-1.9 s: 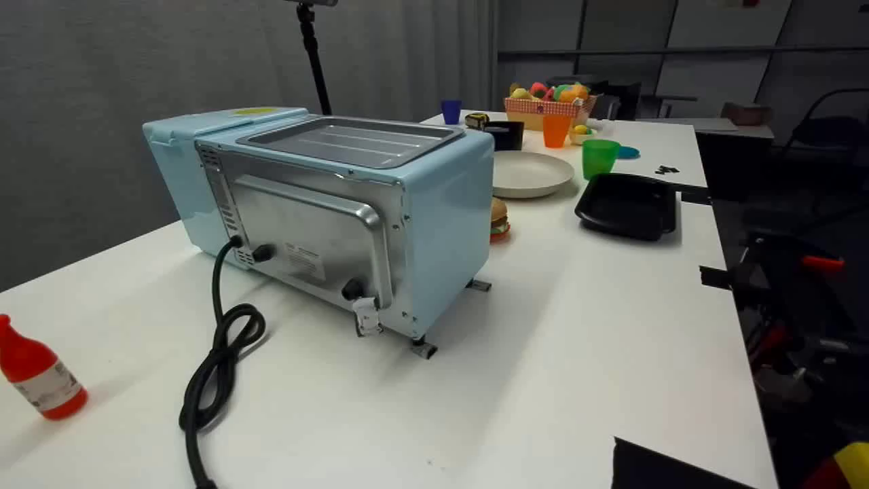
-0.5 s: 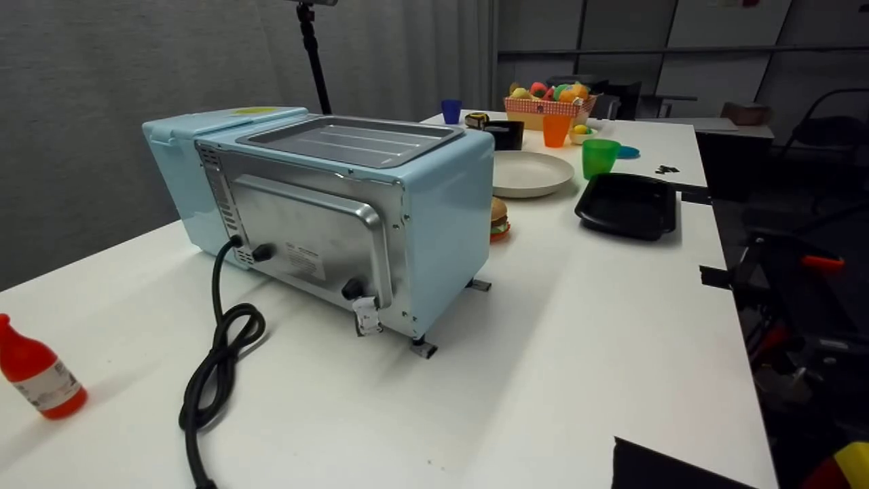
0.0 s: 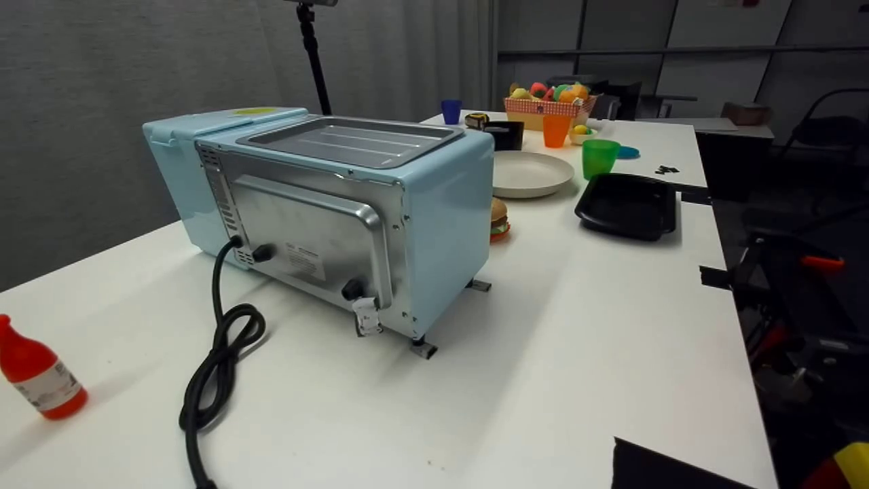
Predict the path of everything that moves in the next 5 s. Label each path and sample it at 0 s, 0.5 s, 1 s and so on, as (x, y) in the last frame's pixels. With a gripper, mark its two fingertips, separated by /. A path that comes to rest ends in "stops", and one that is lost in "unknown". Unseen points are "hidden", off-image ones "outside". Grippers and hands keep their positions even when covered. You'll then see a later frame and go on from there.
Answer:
gripper: outside outside outside (678, 8)/(646, 17) (676, 7)/(645, 15) (666, 39)/(636, 50) (642, 83)/(616, 97) (633, 101)/(613, 116) (626, 106)/(607, 122) stops

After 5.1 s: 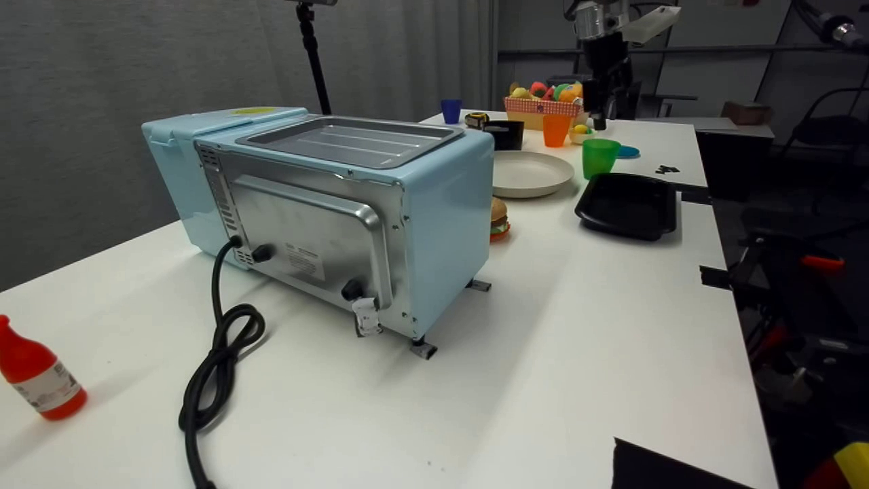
green plastic cup: (600, 159) (600, 159) (600, 159) (600, 159) (595, 153) (585, 137) (564, 117) (535, 110) (507, 112) (496, 112) (492, 104)
gripper: (622, 111)/(602, 128) (618, 124)/(602, 141) (612, 136)/(603, 152) (606, 147)/(603, 160) (603, 146)/(600, 158) (592, 127)/(588, 139) (573, 107)/(567, 119) (544, 101)/(532, 111) (518, 105)/(501, 114) (507, 111)/(488, 119) (502, 103)/(481, 111)

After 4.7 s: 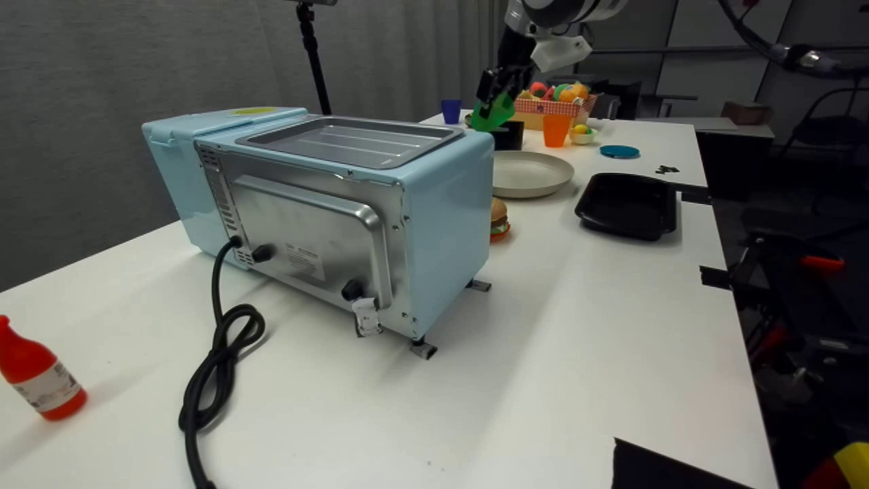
green plastic cup: (493, 111) (491, 100) (493, 87) (497, 82) (498, 80) (497, 78) (501, 78) (510, 81) (538, 96) (569, 124) (582, 142)
yellow toy fry: hidden hidden (504, 96) (508, 120) (513, 153) (515, 179) stops
yellow toy fry: hidden hidden (508, 91) (509, 94) (521, 124) (544, 175) stops
gripper: (504, 109)/(484, 117) (502, 101)/(480, 108) (506, 90)/(483, 97) (509, 83)/(485, 89) (510, 84)/(487, 90) (508, 80)/(485, 86) (511, 77)/(487, 82) (520, 78)/(496, 81) (550, 98)/(525, 101) (587, 121)/(561, 128) (617, 150)/(591, 160)

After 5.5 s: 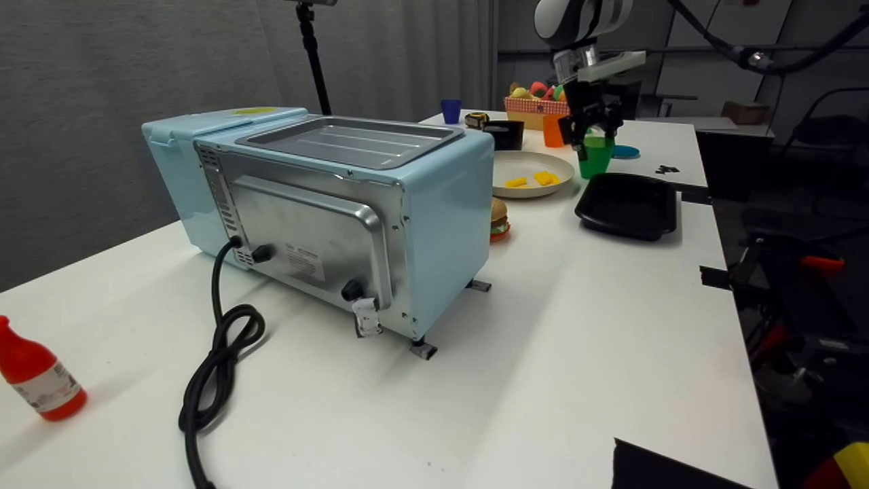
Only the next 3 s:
gripper: (612, 149)/(587, 159) (607, 145)/(577, 157) (599, 123)/(571, 133) (588, 83)/(560, 89) (582, 67)/(556, 68) (589, 54)/(567, 52) (593, 51)/(572, 49)

